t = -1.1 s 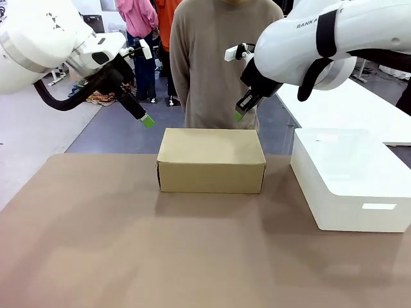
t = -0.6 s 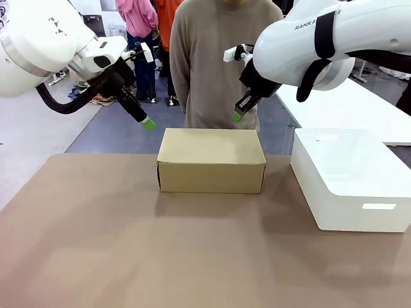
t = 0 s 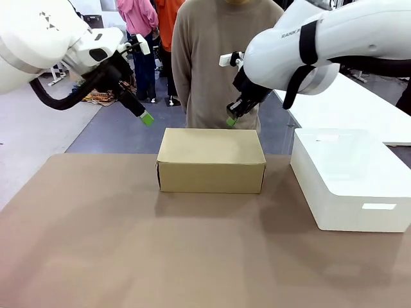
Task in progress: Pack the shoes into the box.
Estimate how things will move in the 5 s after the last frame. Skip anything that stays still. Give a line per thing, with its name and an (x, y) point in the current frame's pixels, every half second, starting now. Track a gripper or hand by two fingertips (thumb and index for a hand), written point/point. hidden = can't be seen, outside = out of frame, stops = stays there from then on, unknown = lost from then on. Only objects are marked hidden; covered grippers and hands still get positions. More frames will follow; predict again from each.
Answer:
brown cardboard shoe box: (211, 160) (211, 160) (211, 160) (211, 160) (211, 160) (211, 160) (211, 160) (211, 160) (216, 153) (264, 127) (313, 102)
hand on the left: outside outside outside outside outside (187, 141)/(183, 150) (167, 144)/(162, 154) (154, 120)/(150, 144) (173, 121)/(162, 135) (230, 110)/(228, 121) (287, 98)/(293, 107)
hand on the right: outside outside outside outside outside outside (265, 152)/(272, 159) (261, 138)/(267, 152) (254, 125)/(267, 137) outside outside
robot's left gripper: (150, 121)/(139, 108) (138, 127)/(125, 111) stops
robot's right gripper: (229, 123)/(229, 123) (220, 125)/(220, 125) (214, 135)/(214, 135) (213, 140)/(213, 140) (214, 131)/(213, 131) (218, 130)/(217, 130) (231, 133)/(231, 134) (270, 140)/(261, 147) (292, 139)/(273, 154) (296, 142)/(276, 158) (295, 142)/(276, 158)

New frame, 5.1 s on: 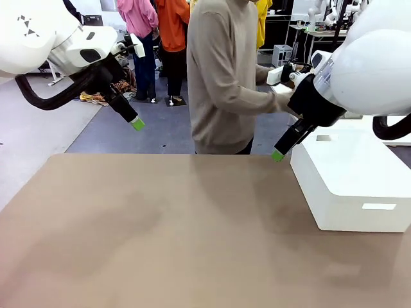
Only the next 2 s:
brown cardboard shoe box: (322, 97) (332, 107) (336, 110) stops
hand on the left: (298, 96)/(306, 105) (300, 111)/(305, 118) outside outside (242, 156)/(238, 166)
hand on the right: outside (295, 84)/(295, 92) outside (267, 139)/(266, 143) (267, 136)/(265, 142)

